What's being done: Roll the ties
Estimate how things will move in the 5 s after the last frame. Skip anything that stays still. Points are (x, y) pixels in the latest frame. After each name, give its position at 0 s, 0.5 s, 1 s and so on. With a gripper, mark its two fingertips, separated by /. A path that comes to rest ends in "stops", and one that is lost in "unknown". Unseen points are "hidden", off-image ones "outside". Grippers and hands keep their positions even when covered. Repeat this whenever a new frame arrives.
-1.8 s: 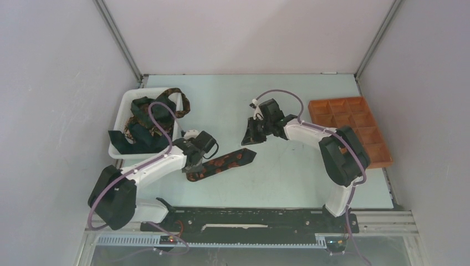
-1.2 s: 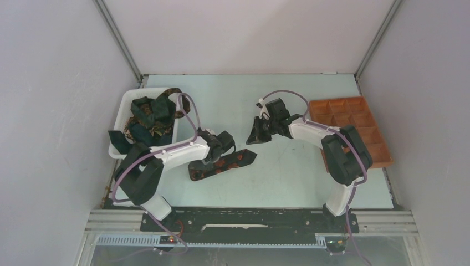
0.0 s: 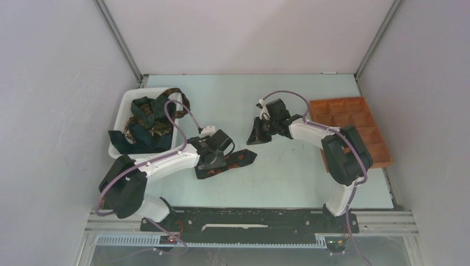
robot's left gripper: (207, 165)/(219, 162) (196, 162)/(213, 157) (184, 175)/(202, 168) (187, 176)/(203, 169) (189, 175)/(204, 167) (195, 173)/(207, 167) (200, 171)/(207, 168) (201, 168)/(207, 166) (201, 166)/(208, 164) (201, 163)/(209, 162) (201, 158)/(209, 158)
robot's right gripper: (247, 143)/(247, 143) (237, 149)/(238, 149) (217, 161)/(223, 159) (211, 165)/(217, 164) (209, 166)/(214, 165) (212, 165)/(216, 165) (215, 163)/(219, 163) (225, 155)/(229, 155) (231, 158)/(234, 158) (241, 152)/(244, 152) (246, 145)/(249, 146)

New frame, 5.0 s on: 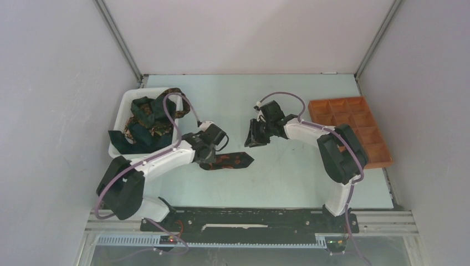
robot's left gripper: (201, 158)/(209, 158) (202, 156)/(209, 157) (206, 157)/(215, 160) (209, 158)/(221, 161) (216, 156)/(229, 157) (202, 154)/(221, 153) (194, 165)/(212, 161) (198, 163)/(214, 159) (200, 163)/(215, 159) (207, 161)/(220, 158) (212, 159)/(219, 157)
robot's right gripper: (246, 145)/(249, 146) (247, 144)/(250, 144) (250, 144)/(254, 145) (251, 143)/(254, 144) (252, 142)/(255, 143) (247, 149)/(251, 149) (233, 160)/(236, 159) (231, 164)/(235, 163) (232, 165)/(235, 164) (232, 165)/(235, 164) (235, 157)/(238, 156)

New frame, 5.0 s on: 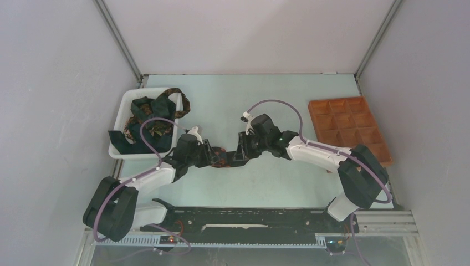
dark tie with orange pattern: (225, 157) (222, 158) (216, 159) stops
robot's left gripper: (213, 159)/(219, 157) (208, 157)/(215, 157) (202, 156)/(210, 156) (201, 153)/(208, 155) (205, 152)/(212, 156) (210, 154)/(220, 160) (215, 155)/(227, 160) (212, 148)/(228, 152) (195, 154)/(215, 154) (198, 152)/(218, 152) (200, 155)/(217, 155)
robot's right gripper: (234, 158)/(238, 158) (238, 152)/(240, 152) (246, 147)/(249, 147) (251, 147)/(253, 147) (254, 147)/(257, 148) (255, 148)/(258, 148) (256, 148)/(258, 148) (251, 149)/(257, 149) (234, 153)/(247, 152) (224, 156)/(237, 156) (219, 155)/(232, 155)

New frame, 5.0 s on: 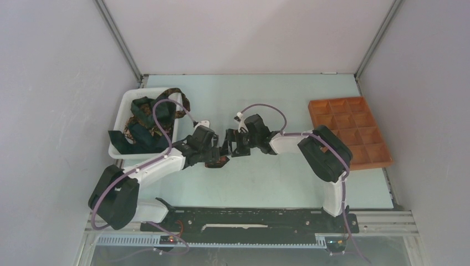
dark tie with orange pattern: (217, 157) (216, 157) (215, 157) (214, 157) (214, 156) (222, 146) (256, 124) (303, 107) (324, 102) (325, 105) (322, 106)
robot's left gripper: (200, 156)/(217, 155) (201, 157)/(216, 156) (202, 157)/(215, 156) (201, 159)/(216, 158) (189, 155)/(209, 153) (174, 155)/(196, 153) (169, 156)/(191, 153) stops
robot's right gripper: (218, 155)/(231, 156) (218, 158)/(227, 159) (219, 160)/(224, 161) (221, 161)/(221, 161) (222, 160)/(222, 160) (230, 150)/(230, 150) (266, 124)/(266, 124) (308, 114)/(308, 114) (329, 104)/(329, 104) (326, 112)/(326, 112) (322, 113)/(322, 113)

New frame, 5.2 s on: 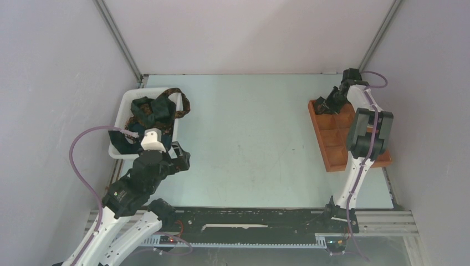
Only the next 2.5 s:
robot's right gripper: (320, 111)/(323, 113) (313, 107)/(324, 114) (307, 95)/(322, 102) (302, 101)/(322, 103) (305, 113)/(323, 115) (305, 112)/(324, 115)

